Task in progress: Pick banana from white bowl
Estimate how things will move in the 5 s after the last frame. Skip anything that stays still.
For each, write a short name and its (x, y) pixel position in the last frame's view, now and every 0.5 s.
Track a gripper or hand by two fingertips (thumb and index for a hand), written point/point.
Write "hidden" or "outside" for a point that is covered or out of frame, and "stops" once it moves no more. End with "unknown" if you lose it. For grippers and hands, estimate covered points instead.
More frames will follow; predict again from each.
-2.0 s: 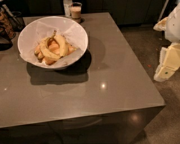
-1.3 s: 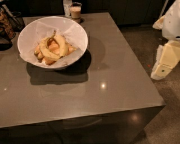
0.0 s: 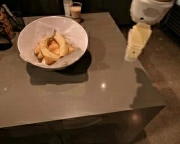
robot gripper: (130, 60)/(133, 14) (116, 50)/(119, 8) (108, 46)/(112, 5) (101, 44)/(106, 5) (91, 42)/(96, 5) (83, 41)/(89, 6) (78, 42)/(86, 8) (73, 44)/(82, 10) (63, 50)/(71, 15) (60, 49)/(71, 17) (58, 47)/(72, 19)
human hand: outside outside outside outside outside outside outside outside (80, 2)/(83, 6) (75, 9)/(78, 13) (74, 10)/(78, 15)

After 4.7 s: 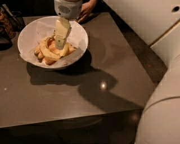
clear plastic cup with drink: (76, 12) (78, 12) (82, 12) stops
robot gripper: (59, 48)/(71, 17) (57, 47)/(72, 19) (57, 46)/(75, 22) (58, 46)/(75, 24) (58, 47)/(74, 27) (57, 48)/(73, 29) (54, 49)/(71, 31) (51, 49)/(69, 31) (51, 47)/(68, 31) (52, 45)/(67, 30) (53, 47)/(68, 33)
human hand: (73, 11)/(77, 15) (74, 10)/(78, 15) (78, 10)/(82, 14) outside outside outside outside outside outside outside outside

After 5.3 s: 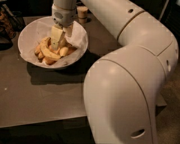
yellow banana with long stem: (62, 44) (62, 44) (62, 44) (64, 43) (67, 40) (67, 37) (68, 36) (70, 28) (70, 26) (70, 25) (67, 24)
robot gripper: (55, 49)/(69, 36) (55, 49)/(68, 39) (57, 48)/(66, 40) (59, 46)/(66, 40) (61, 43)/(66, 37) (61, 40)/(66, 33) (61, 39)/(66, 32) (64, 32)/(69, 25) (65, 29)/(69, 22) (64, 29)/(69, 21) (61, 28)/(66, 21)

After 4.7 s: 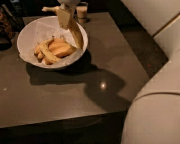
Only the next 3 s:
yellow banana with long stem: (69, 25) (66, 24) (67, 27) (69, 30) (70, 35) (73, 41) (76, 47)
robot gripper: (64, 28)/(68, 21) (60, 28)/(65, 21) (60, 31)/(66, 23) (61, 34)/(67, 26) (62, 38)/(68, 29) (64, 43)/(71, 35) (67, 50)/(75, 41)

